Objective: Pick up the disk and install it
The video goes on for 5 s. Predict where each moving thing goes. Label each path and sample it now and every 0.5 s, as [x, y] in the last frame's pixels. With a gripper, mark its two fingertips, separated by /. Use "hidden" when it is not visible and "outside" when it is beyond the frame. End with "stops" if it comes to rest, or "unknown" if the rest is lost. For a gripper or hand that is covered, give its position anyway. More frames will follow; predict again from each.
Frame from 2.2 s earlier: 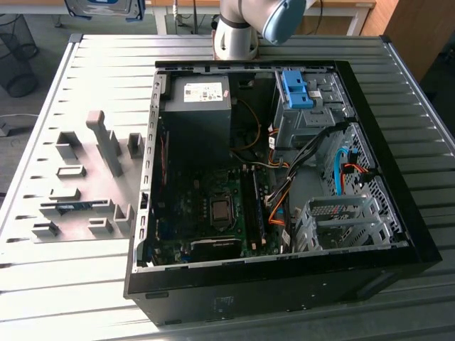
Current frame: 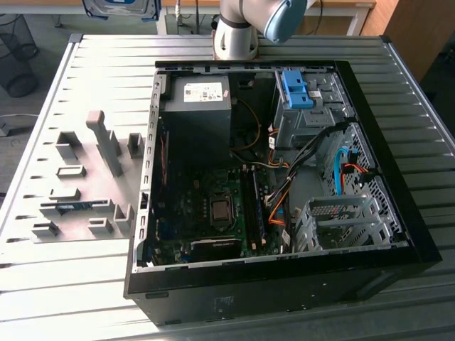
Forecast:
hard disk in blue caddy: [122, 7] [125, 7] [128, 7] [131, 7] [134, 7] [142, 7] [150, 8] [154, 10] [155, 12] [157, 14] [161, 15]

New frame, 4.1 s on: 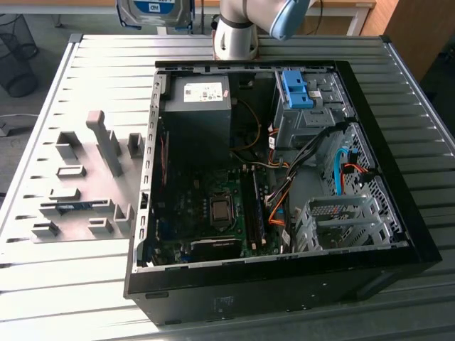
hard disk in blue caddy: [155, 13] [158, 14] [161, 15] [164, 16] [167, 17] [174, 18] [183, 18] [192, 18] [197, 18] [201, 18] [205, 18]

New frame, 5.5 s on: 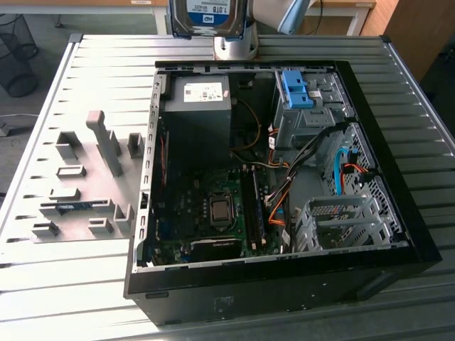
hard disk in blue caddy: [209, 18] [210, 19] [212, 20] [214, 22] [217, 24] [219, 27] [222, 29] [224, 32] [242, 36] [246, 40] [245, 44]
gripper: outside outside outside outside/[169, 2] outside/[170, 6] [172, 2]/[170, 16] [172, 14]/[169, 28] [176, 27]/[173, 43] [199, 37]/[198, 53] [212, 47]/[212, 63] [206, 56]/[205, 72]

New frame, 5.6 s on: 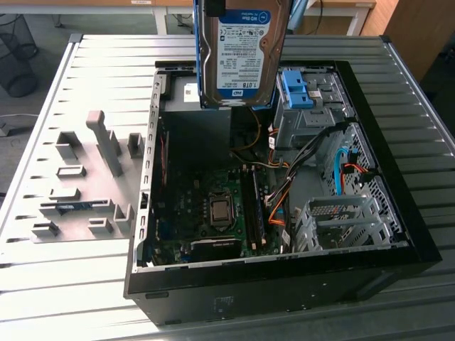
hard disk in blue caddy: [241, 46] [239, 47] [237, 48] [237, 48] [238, 51] [239, 59] [240, 67] [241, 75] [251, 80] [268, 87] [284, 98]
gripper: [203, 57]/[202, 73] [200, 59]/[199, 75] [199, 59]/[198, 75] [198, 59]/[198, 75] [198, 59]/[198, 75] [198, 62]/[198, 79] [198, 71]/[198, 88] [198, 83]/[198, 102] [203, 91]/[204, 111] [226, 94]/[227, 114] [247, 106]/[250, 127]

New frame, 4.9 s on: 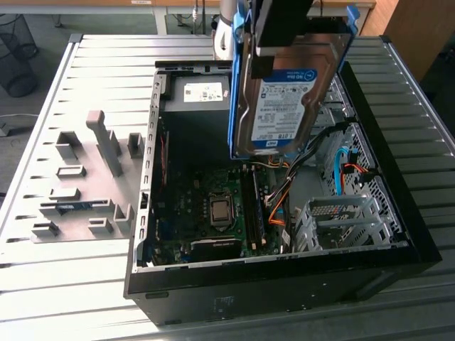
hard disk in blue caddy: [283, 95] [289, 109] [299, 122] [314, 130] [328, 139] [341, 147] [350, 152] [358, 158] [365, 162] [366, 163] [371, 166]
gripper: [246, 103]/[249, 124] [248, 117]/[252, 139] [256, 130]/[260, 154] [276, 138]/[281, 162] [298, 145]/[304, 169] [314, 155]/[322, 178] [328, 164]/[336, 188] [344, 169]/[353, 193] [361, 172]/[371, 196] [362, 173]/[372, 196] [369, 175]/[379, 199]

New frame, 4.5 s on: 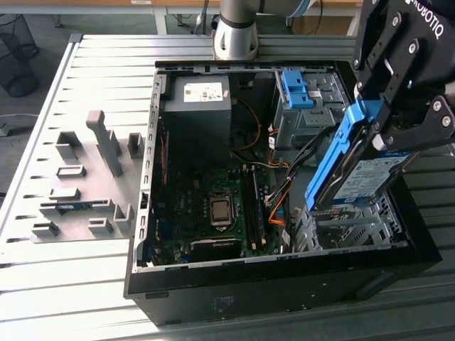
hard disk in blue caddy: [366, 163] [371, 166] [372, 169] [370, 172] [369, 173] [368, 174] [367, 175] [366, 177] [363, 180] [360, 184] [355, 190]
gripper: [362, 173]/[372, 196] [369, 175]/[379, 199] [373, 179]/[383, 203] [372, 183]/[382, 206] [371, 184]/[380, 207] [370, 184]/[379, 207] [369, 185]/[378, 208] [368, 187]/[377, 210] [366, 190]/[374, 212] [363, 194]/[371, 216] [361, 197]/[368, 219]

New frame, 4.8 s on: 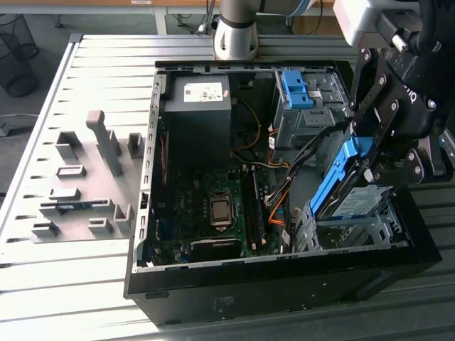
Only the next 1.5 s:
hard disk in blue caddy: [358, 186] [351, 196] [345, 206] [339, 216]

